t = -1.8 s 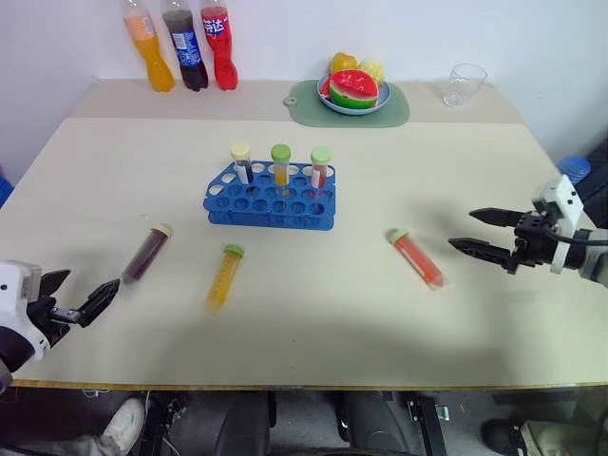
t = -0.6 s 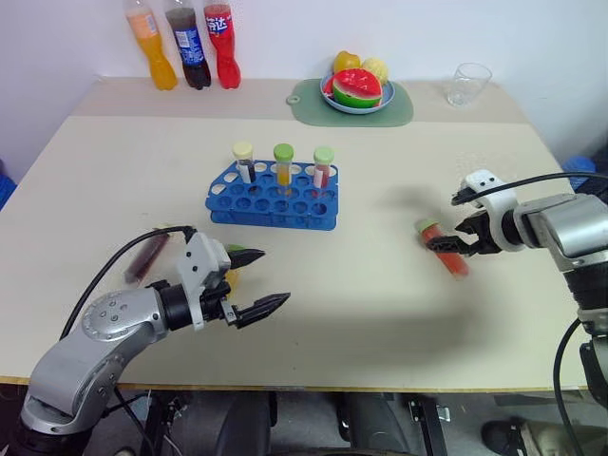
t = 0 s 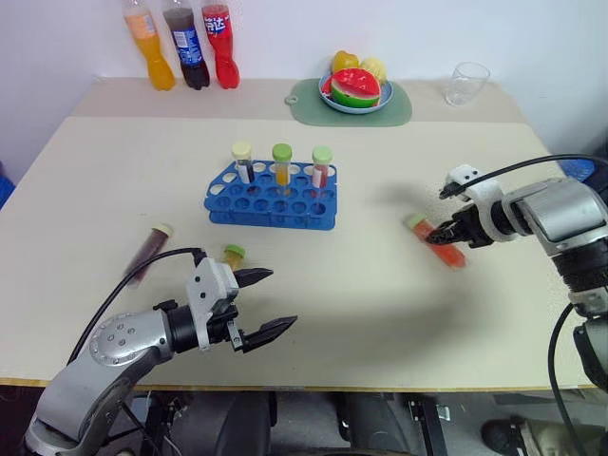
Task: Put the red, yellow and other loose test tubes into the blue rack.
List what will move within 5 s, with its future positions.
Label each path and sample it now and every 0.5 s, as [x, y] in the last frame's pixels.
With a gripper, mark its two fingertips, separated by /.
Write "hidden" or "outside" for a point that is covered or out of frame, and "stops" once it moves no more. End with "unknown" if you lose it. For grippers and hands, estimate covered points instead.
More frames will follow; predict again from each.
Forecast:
red test tube with light green cap: [436, 241] [339, 181] [330, 181] [322, 181] [314, 180] [313, 187] [312, 193] [311, 199] [315, 199] stops
yellow test tube with green cap: [224, 278] [224, 278] [223, 278] [221, 278] [220, 278] [219, 279] [218, 280] [218, 280] [213, 277] [210, 272] [203, 259]
left gripper: [274, 272]/[297, 316] [222, 235]/[257, 260] [219, 231]/[254, 255] [215, 227]/[252, 249] [212, 224]/[250, 245] [213, 236]/[247, 252] [214, 249]/[244, 259] [214, 262]/[240, 267] [205, 244]/[223, 241] [201, 234]/[216, 226] [195, 233]/[210, 228]
right gripper: [440, 231]/[427, 239] [348, 172]/[332, 186] [338, 172]/[322, 183] [329, 172]/[312, 181] [321, 172]/[304, 179] [325, 179]/[310, 201] [329, 186]/[316, 223] [330, 194]/[318, 244] [323, 213]/[314, 262] [320, 230]/[313, 278] [321, 240]/[316, 289]

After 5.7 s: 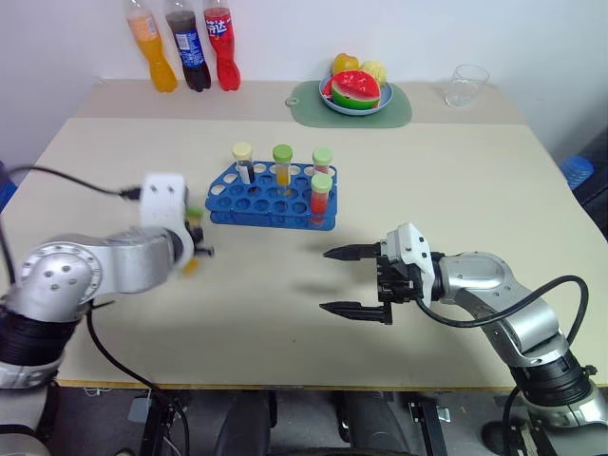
yellow test tube with green cap: [193, 240] [213, 153] [245, 166] [268, 176] [280, 178] [279, 181] [277, 196] [279, 196] [275, 196] [275, 196] [281, 195]
dark brown test tube with cream cap: hidden [148, 255] [148, 255] [148, 255] [148, 255] [148, 255] [148, 255] [148, 255] [146, 256] [139, 254] [161, 158]
left gripper: [186, 233]/[200, 231] [200, 146]/[225, 146] [235, 156]/[257, 157] [259, 164]/[279, 165] [270, 168]/[291, 169] [265, 165]/[291, 169] [226, 161]/[277, 170] [108, 159]/[167, 168] [141, 239]/[168, 251] [136, 243]/[148, 250] [154, 157]/[172, 157]
right gripper: [323, 255]/[319, 305] [324, 247]/[311, 288] [326, 242]/[309, 282] [327, 239]/[309, 279] [326, 240]/[308, 279] [326, 240]/[308, 279] [326, 238]/[308, 275] [328, 231]/[309, 269] [324, 238]/[314, 286] [322, 243]/[313, 291] [316, 244]/[307, 291]

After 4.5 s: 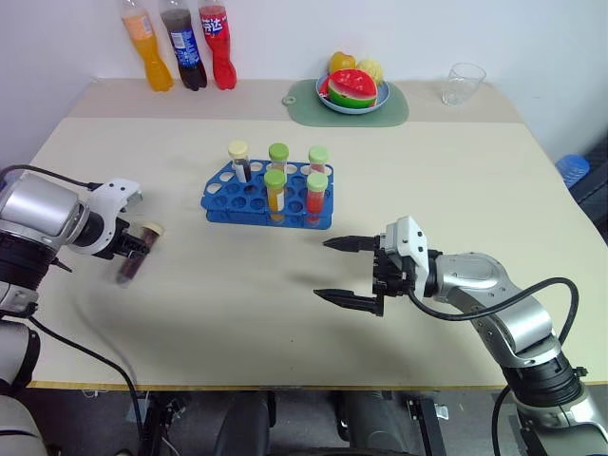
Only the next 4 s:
dark brown test tube with cream cap: [139, 254] [161, 158] [236, 163] [245, 173] [246, 174] [244, 178] [242, 185] [240, 189] [238, 191]
left gripper: [136, 243]/[148, 250] [154, 157]/[172, 157] [228, 159]/[246, 160] [237, 165]/[256, 166] [237, 166]/[256, 167] [235, 172]/[254, 173] [204, 199]/[228, 206] [165, 227]/[195, 241] [140, 242]/[174, 260]
right gripper: [322, 243]/[313, 291] [316, 244]/[307, 291] [312, 243]/[301, 289] [315, 242]/[303, 287] [314, 241]/[302, 287] [314, 242]/[302, 288] [356, 229]/[339, 269] [408, 212]/[386, 245] [440, 204]/[416, 233]

